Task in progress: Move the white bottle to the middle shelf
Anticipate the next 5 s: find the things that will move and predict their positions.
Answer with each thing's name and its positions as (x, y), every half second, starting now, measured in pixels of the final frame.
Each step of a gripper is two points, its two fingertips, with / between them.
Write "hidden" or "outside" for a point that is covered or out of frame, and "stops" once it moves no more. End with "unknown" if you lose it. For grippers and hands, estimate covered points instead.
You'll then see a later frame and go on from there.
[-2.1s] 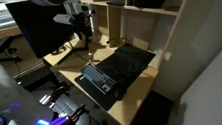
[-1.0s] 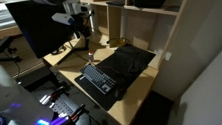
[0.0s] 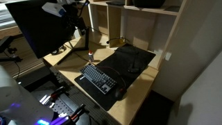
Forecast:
gripper: (84, 34)/(75, 30) (73, 15)/(63, 11) (81, 41)/(73, 36) (83, 44)/(77, 39) (85, 50)/(79, 46) (86, 51)/(80, 47) (89, 52)/(84, 48) (90, 53)/(85, 48) (93, 54)/(88, 49) (93, 55)/(89, 51) (92, 55)/(90, 53)

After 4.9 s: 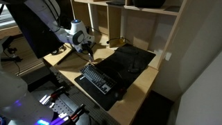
white bottle with red cap: (91, 57) (91, 53) (92, 48) (90, 33) (89, 19) (91, 10) (94, 5) (98, 1) hidden hidden (103, 0)
gripper: (92, 55)/(89, 52) (93, 56)/(91, 53) (92, 46)/(90, 43) (87, 39)/(84, 37) (90, 19)/(87, 16) (90, 10)/(87, 7) (96, 1)/outside outside outside outside outside

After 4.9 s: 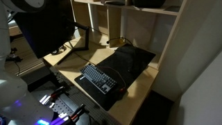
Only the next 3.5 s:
white bottle with red cap: (103, 0) (105, 0) hidden hidden hidden hidden (100, 1) (94, 0)
gripper: outside outside outside outside outside outside (102, 4)/outside outside

